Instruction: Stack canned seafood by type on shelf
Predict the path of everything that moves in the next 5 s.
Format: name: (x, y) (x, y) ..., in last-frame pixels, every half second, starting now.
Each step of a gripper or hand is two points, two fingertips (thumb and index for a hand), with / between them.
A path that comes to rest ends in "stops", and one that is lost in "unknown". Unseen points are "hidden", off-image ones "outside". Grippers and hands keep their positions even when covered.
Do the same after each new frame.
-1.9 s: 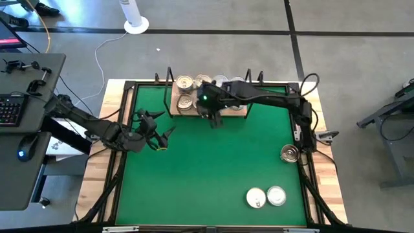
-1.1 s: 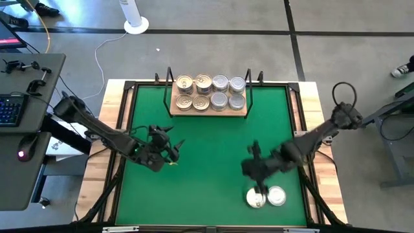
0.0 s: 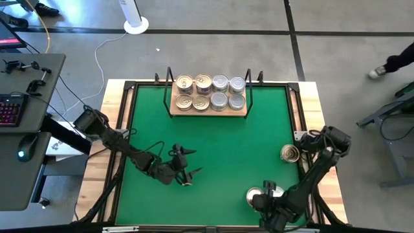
gold-lidded can with purple label: (256, 197) (221, 180) (210, 160) (205, 152) (205, 152) (206, 154) (206, 157) stops
passerby's hand: outside outside (380, 25)/(373, 27) (357, 29)/(350, 31) (344, 72)/(338, 74) (354, 116)/(355, 122) (384, 165)/(390, 173) outside outside outside outside
robot's left gripper: (197, 152)/(202, 168) (198, 153)/(203, 169) (191, 160)/(194, 177) (187, 149)/(190, 164) (194, 144)/(196, 159) (204, 149)/(206, 164) (203, 154)/(204, 168) (199, 152)/(201, 167) (199, 153)/(201, 168) (200, 156)/(203, 170) (201, 157)/(204, 170)
robot's right gripper: (256, 203)/(256, 203) (223, 185)/(223, 185) (215, 169)/(215, 169) (218, 160)/(220, 148) (214, 159)/(215, 145) (210, 164)/(209, 150) (210, 167)/(210, 156) (209, 164)/(210, 154) (215, 164)/(215, 154) (209, 173)/(207, 163) (206, 168)/(204, 161)

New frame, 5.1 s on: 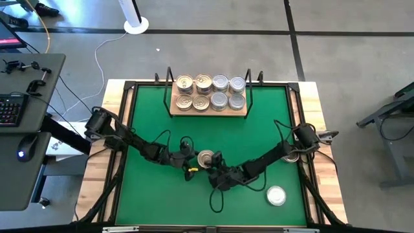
gold-lidded can with purple label: (206, 159) (205, 159) (215, 148) (219, 145) (222, 143) (222, 143) (223, 148) (218, 161) (211, 162) (206, 158) (203, 155)
robot's left gripper: (201, 157)/(204, 171) (198, 156)/(200, 170) (192, 150)/(196, 165) (208, 140)/(213, 153) (217, 135)/(222, 147) (219, 138)/(222, 149) (221, 145)/(222, 151) (215, 158)/(214, 162) (207, 160)/(206, 164) (202, 156)/(202, 159) (196, 150)/(194, 152)
robot's right gripper: (206, 168)/(204, 161) (206, 166)/(206, 166) (207, 164)/(207, 164) (228, 168)/(228, 168) (234, 172)/(234, 171) (233, 172)/(233, 172) (232, 176)/(233, 169) (228, 178)/(226, 173) (223, 166)/(219, 167) (216, 176)/(214, 174) (210, 170)/(207, 171)

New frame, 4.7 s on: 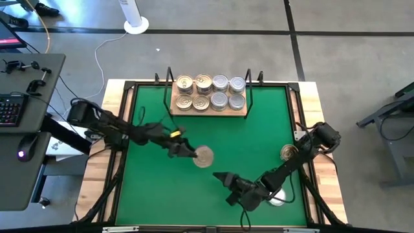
gold-lidded can with purple label: (203, 157) (202, 154) (202, 151) (201, 149) (203, 153) (205, 157) (202, 154) (198, 151) (193, 148) (187, 123) (183, 106)
robot's left gripper: (199, 155)/(198, 156) (196, 149)/(193, 151) (197, 151)/(194, 153) (197, 151)/(191, 156) (193, 140)/(190, 154) (194, 150)/(193, 167) (203, 153)/(205, 166) (205, 156)/(205, 162) (195, 147)/(196, 153) (189, 111)/(191, 117) (187, 99)/(188, 104)
robot's right gripper: (216, 176)/(213, 174) (207, 162)/(204, 163) (204, 150)/(200, 151) (203, 151)/(203, 149) (206, 160)/(205, 156) (207, 161)/(206, 154) (207, 160)/(206, 152) (208, 161)/(206, 154) (211, 156)/(213, 142) (223, 158)/(227, 144) (226, 159)/(230, 146)

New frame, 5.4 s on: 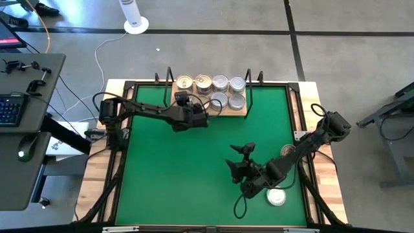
silver-lidded can: (276, 195) (276, 195) (276, 195) (276, 195) (276, 195) (276, 195) (276, 195) (276, 195) (256, 189) (232, 179) (211, 165)
robot's left gripper: (185, 96)/(186, 101) (185, 96)/(187, 105) (185, 96)/(187, 106) (187, 93)/(189, 106) (188, 96)/(189, 108) (186, 94)/(189, 108) (192, 117)/(197, 132) (196, 149)/(200, 165) (195, 150)/(201, 165) (196, 151)/(202, 165) (198, 158)/(201, 172)
robot's right gripper: (226, 159)/(230, 146) (225, 160)/(230, 146) (225, 160)/(230, 146) (225, 158)/(229, 145) (225, 158)/(229, 145) (225, 158)/(229, 145) (231, 168)/(233, 154) (266, 187)/(266, 177) (276, 201)/(276, 200) (228, 186)/(228, 186) (230, 182)/(230, 175)

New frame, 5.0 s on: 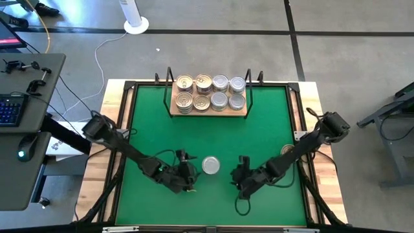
silver-lidded can: (211, 165) (211, 165) (213, 163) (215, 163) (216, 164) (213, 165) (209, 164) (206, 162) stops
robot's left gripper: (198, 158)/(201, 172) (207, 161)/(207, 176) (209, 157)/(209, 171) (212, 157)/(212, 171) (214, 161)/(214, 173) (216, 166)/(215, 174) (216, 165)/(215, 173) (193, 159)/(194, 167) (199, 157)/(200, 164) (201, 157)/(201, 163) (195, 154)/(195, 161)
robot's right gripper: (230, 182)/(230, 175) (225, 184)/(223, 172) (224, 183)/(223, 171) (227, 170)/(229, 160) (220, 172)/(221, 158) (216, 172)/(215, 157) (212, 172)/(211, 158) (214, 170)/(214, 157) (209, 170)/(209, 156) stops

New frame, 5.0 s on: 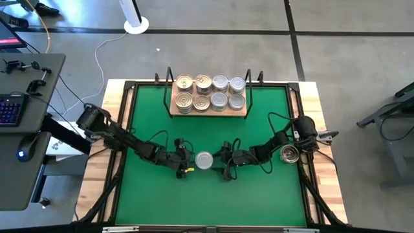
robot's left gripper: (195, 154)/(195, 161) (196, 154)/(196, 164) (196, 157)/(197, 164) (199, 156)/(199, 163) (199, 157)/(199, 165) (202, 161)/(202, 169) (194, 160)/(195, 171) (194, 160)/(195, 171) (202, 158)/(202, 169) (203, 154)/(203, 165) (193, 152)/(194, 163)
robot's right gripper: (211, 169)/(211, 157) (210, 168)/(210, 156) (206, 169)/(207, 157) (205, 165)/(205, 152) (208, 167)/(209, 155) (208, 167)/(209, 155) (206, 167)/(207, 154) (209, 167)/(207, 154) (210, 165)/(201, 156) (211, 166)/(202, 161) (215, 162)/(211, 158)

